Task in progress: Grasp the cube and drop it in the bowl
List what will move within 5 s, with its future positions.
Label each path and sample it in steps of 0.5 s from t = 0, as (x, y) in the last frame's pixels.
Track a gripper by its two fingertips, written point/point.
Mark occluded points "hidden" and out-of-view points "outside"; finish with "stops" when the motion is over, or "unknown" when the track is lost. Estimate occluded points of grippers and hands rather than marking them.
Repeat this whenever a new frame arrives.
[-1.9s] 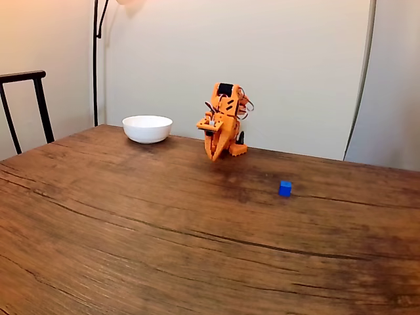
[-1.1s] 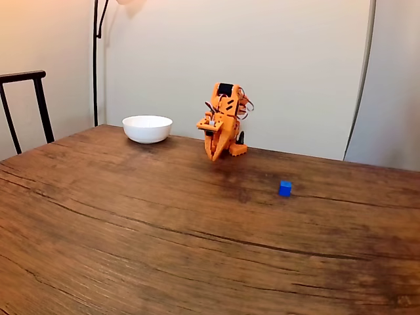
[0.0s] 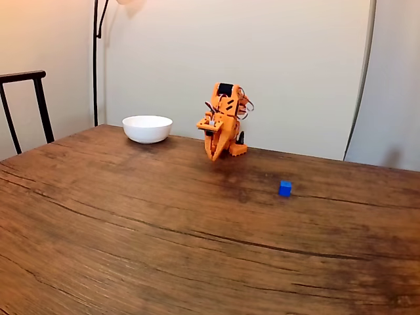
gripper: (211, 156)/(211, 156) (211, 156)/(211, 156) (211, 156)/(211, 156) (211, 156)/(211, 156) (211, 156)/(211, 156) (211, 156)/(211, 156) (211, 156)/(211, 156) (221, 144)/(221, 144) (243, 109)/(242, 109) (265, 96)/(265, 96) (283, 93)/(283, 93)

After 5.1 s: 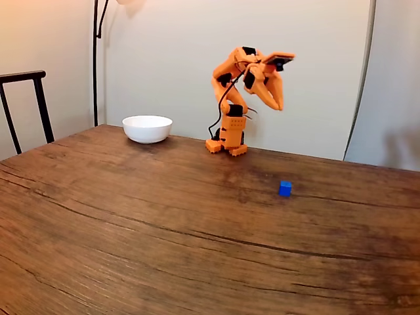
blue cube: (285, 188) (285, 188) (285, 188) (285, 188) (285, 188) (285, 188) (285, 188) (286, 189) (288, 189) (290, 190) (294, 190)
gripper: (288, 95)/(288, 95) (307, 113)/(307, 113) (313, 161)/(313, 161) (295, 156)/(295, 156) (299, 161)/(299, 163) (303, 164)/(301, 169) (307, 187)/(307, 196) (310, 195)/(311, 205) (310, 198)/(310, 205) (310, 198)/(310, 201) (312, 197)/(312, 200)

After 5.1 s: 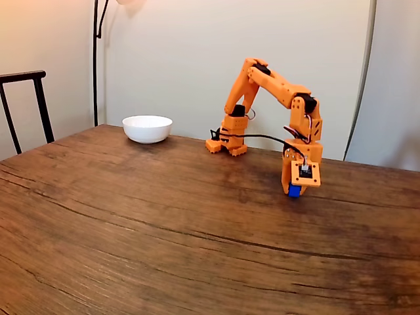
blue cube: (295, 190) (284, 165) (253, 144) (221, 123) (184, 99) (170, 93) (161, 107) hidden hidden hidden hidden
gripper: (312, 197)/(312, 200) (300, 173)/(296, 175) (278, 156)/(270, 156) (227, 125)/(216, 124) (179, 99)/(174, 98) (157, 86)/(160, 88) (146, 101)/(151, 103) (148, 114)/(156, 117) (153, 116)/(165, 119) (153, 100)/(154, 100) (183, 94)/(183, 94)

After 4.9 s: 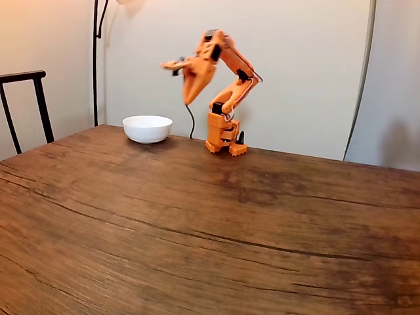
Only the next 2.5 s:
gripper: (177, 96)/(177, 96) (203, 105)/(203, 105) (217, 113)/(217, 113) (217, 138)/(217, 138) (216, 149)/(216, 149) (217, 155)/(216, 155)

